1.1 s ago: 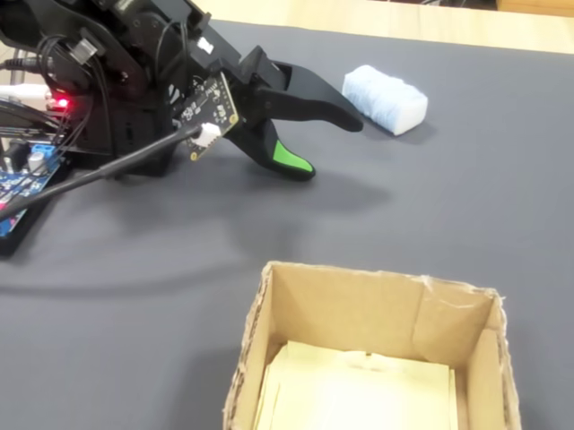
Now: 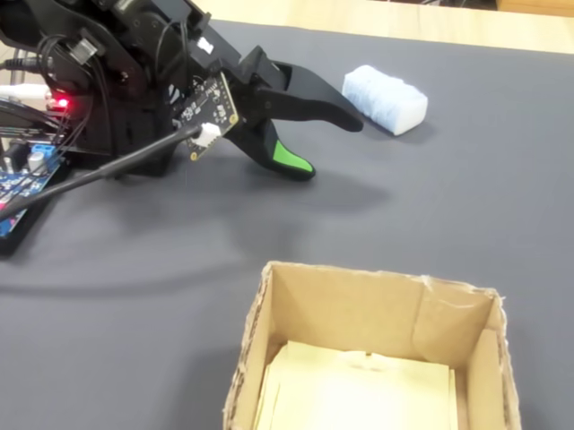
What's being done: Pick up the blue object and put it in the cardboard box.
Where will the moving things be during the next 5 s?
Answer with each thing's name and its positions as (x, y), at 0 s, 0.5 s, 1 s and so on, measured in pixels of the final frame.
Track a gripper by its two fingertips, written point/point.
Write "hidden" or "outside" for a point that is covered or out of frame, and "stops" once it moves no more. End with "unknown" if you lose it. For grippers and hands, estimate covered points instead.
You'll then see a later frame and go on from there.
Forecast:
black gripper with green pads: (360, 126)/(312, 174) (360, 126)/(312, 174) (360, 126)/(312, 174) (360, 126)/(312, 174) (356, 106)/(312, 162) (359, 72)/(321, 133) (386, 63)/(346, 115) (402, 87)/(362, 124) (398, 97)/(365, 129) (403, 96)/(370, 130) (422, 88)/(387, 125)

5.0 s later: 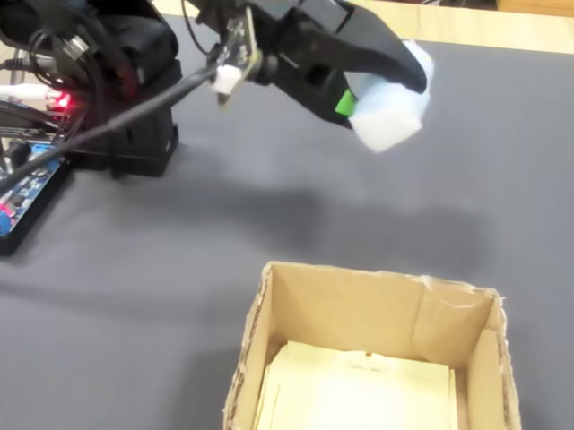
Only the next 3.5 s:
light blue yarn-wrapped foam block: (393, 96) (465, 175) (393, 318) (397, 379) (401, 428) stops
black gripper with green pads: (422, 88)/(387, 125) (485, 187)/(442, 197) (396, 348)/(373, 324) (422, 300)/(384, 303) (455, 214)/(404, 251) (487, 37)/(432, 114) (396, 94)/(345, 153) (361, 127)/(311, 179)

